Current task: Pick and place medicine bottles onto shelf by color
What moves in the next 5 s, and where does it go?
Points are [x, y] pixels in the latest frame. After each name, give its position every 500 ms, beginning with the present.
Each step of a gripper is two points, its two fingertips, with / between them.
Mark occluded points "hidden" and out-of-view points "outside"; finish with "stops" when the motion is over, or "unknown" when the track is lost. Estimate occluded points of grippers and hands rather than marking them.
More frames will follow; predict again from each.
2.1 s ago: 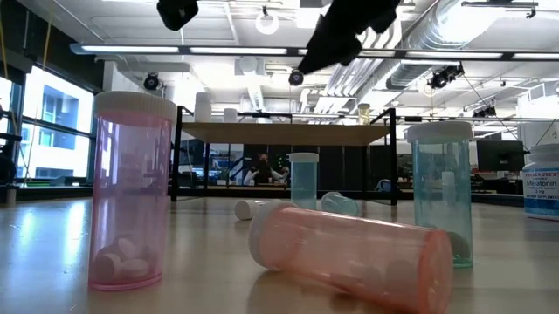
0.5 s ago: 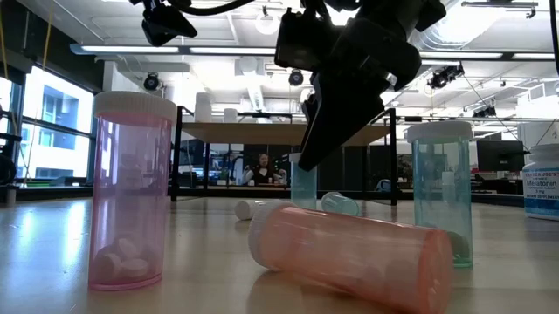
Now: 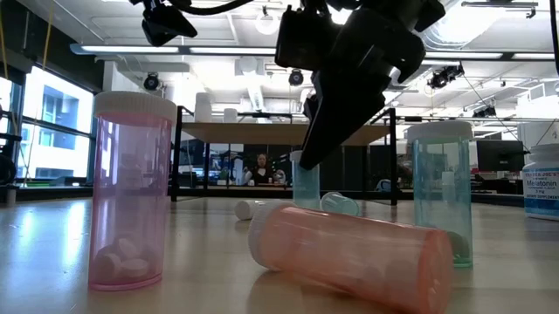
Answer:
teal pill bottle with white cap: [306, 181] [304, 102] [311, 51] [324, 40] [338, 33] [347, 51] [338, 86] [338, 112] [341, 118] stops
robot's left gripper: [194, 34]/[188, 7] [194, 34]/[188, 7] [197, 40]/[194, 17] [207, 45]/[208, 31] [209, 56]/[213, 46] stops
robot's right gripper: [307, 167]/[303, 170] [307, 85]/[306, 94] [312, 30]/[314, 39] [326, 34]/[330, 40] [340, 25]/[344, 29] [344, 43]/[349, 46] [334, 84]/[340, 87] [335, 108]/[340, 110] [337, 114]/[343, 116] [342, 116]/[348, 117] [339, 115]/[349, 117]

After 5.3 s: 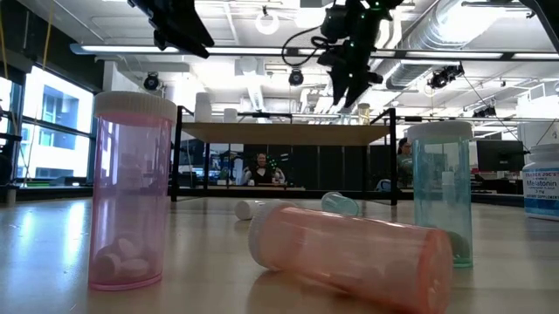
white bottle with blue label: hidden hidden hidden hidden hidden hidden hidden hidden hidden [160, 74] [193, 79]
robot's left gripper: [209, 57]/[213, 47] [193, 71]/[199, 59] [132, 105]/[138, 97] [104, 129]/[118, 126] [114, 144]/[131, 146] [114, 160]/[133, 164] [117, 163]/[130, 167] [119, 160]/[127, 162] [133, 116]/[141, 116] [153, 63]/[162, 63] [202, 21]/[209, 18]
robot's right gripper: [335, 105]/[345, 108] [338, 90]/[348, 93] [335, 62]/[344, 66] [335, 54]/[344, 58] stops

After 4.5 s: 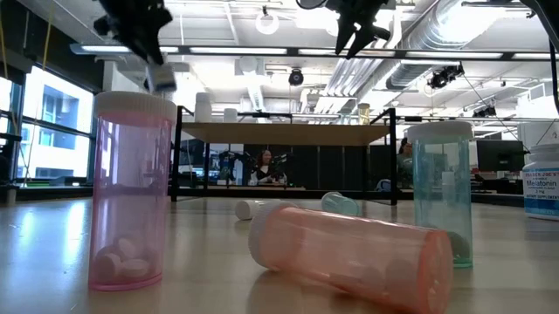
white bottle with blue label: [160, 74] [193, 79] [227, 84] [246, 94] [243, 108] stops
robot's left gripper: [153, 63]/[162, 63] [202, 21]/[209, 18] [237, 51]/[241, 47] [241, 93]/[244, 91] [238, 104]/[241, 102] [235, 102]/[239, 99] [234, 87]/[238, 84] [226, 41]/[227, 28] [206, 40]/[206, 19] [192, 48]/[196, 27] [172, 20]/outside
robot's right gripper: [337, 55]/[347, 60] [337, 55]/[347, 60] [337, 55]/[347, 60] [337, 55]/[347, 60] [338, 56]/[347, 60] [344, 52]/[353, 57] [352, 26]/[361, 33] [348, 5]/[356, 15] [359, 10]/[367, 19] [377, 40]/[389, 54] [342, 95]/[356, 109]

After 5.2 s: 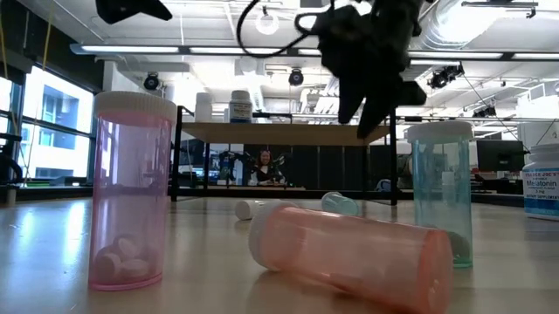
teal pill bottle with white cap: [340, 205] [340, 205] [341, 205] [345, 199] [338, 172] [321, 132] [275, 84] [271, 68] [263, 84] [256, 99] [255, 104]
robot's left gripper: [170, 16]/outside [170, 17]/outside [170, 18]/outside [169, 18]/outside [164, 24]/outside [172, 29]/[175, 2] [181, 38]/[187, 21] [184, 44]/[189, 32] stops
robot's right gripper: [343, 127]/[360, 139] [324, 162]/[345, 171] [324, 203]/[347, 209] [332, 208]/[347, 211] [336, 205]/[349, 208] [305, 125]/[315, 131] [264, 71]/[273, 78] [271, 54]/[279, 56] [254, 69]/[262, 69] [244, 91]/[252, 90] [245, 99]/[253, 98]

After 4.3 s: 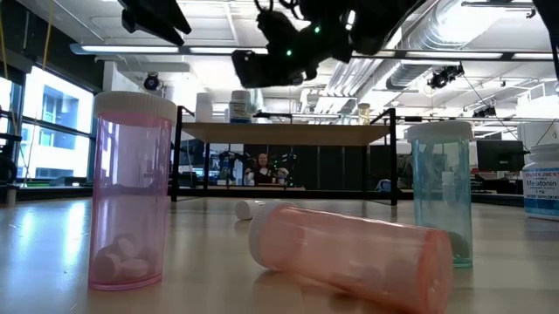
teal pill bottle with white cap: [256, 97] [255, 102] [254, 107] stops
robot's left gripper: [184, 44]/[190, 34] [183, 45]/[190, 34] [183, 45]/[190, 35] [183, 45]/[189, 35] [183, 45]/[189, 35] [182, 45]/[185, 32] [155, 46]/[153, 28] [90, 13]/outside outside outside outside
robot's right gripper: [246, 85]/[254, 84] [245, 95]/[252, 95] [246, 100]/[255, 99] [246, 98]/[257, 97] [246, 89]/[257, 89] [252, 58]/[264, 60] [272, 8]/[285, 12] outside outside outside outside

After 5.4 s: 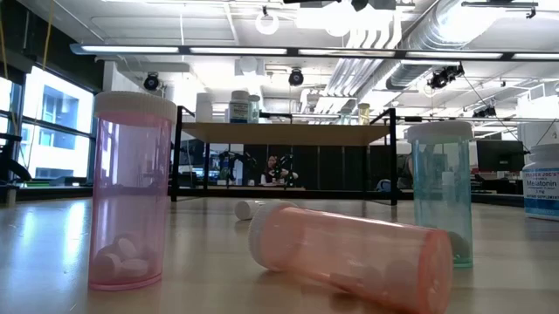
pink pill bottle with white cap: hidden hidden hidden [28, 57] [134, 56] [203, 53] [226, 56] [256, 65] [274, 83] [279, 99] [280, 105]
robot's left gripper: outside outside outside [61, 44]/[48, 28] [175, 45]/[175, 37] [203, 48]/[206, 46] [223, 46]/[226, 45] [255, 58]/[257, 58] [274, 76]/[276, 75] [279, 91]/[281, 89] [280, 96]/[283, 95]
robot's right gripper: outside outside outside outside/[284, 7] [284, 19]/[295, 28] [292, 42]/[303, 48] [302, 54]/[312, 59] [310, 62]/[320, 66] [320, 75]/[331, 78] [324, 83]/[334, 86] [326, 87]/[336, 90]

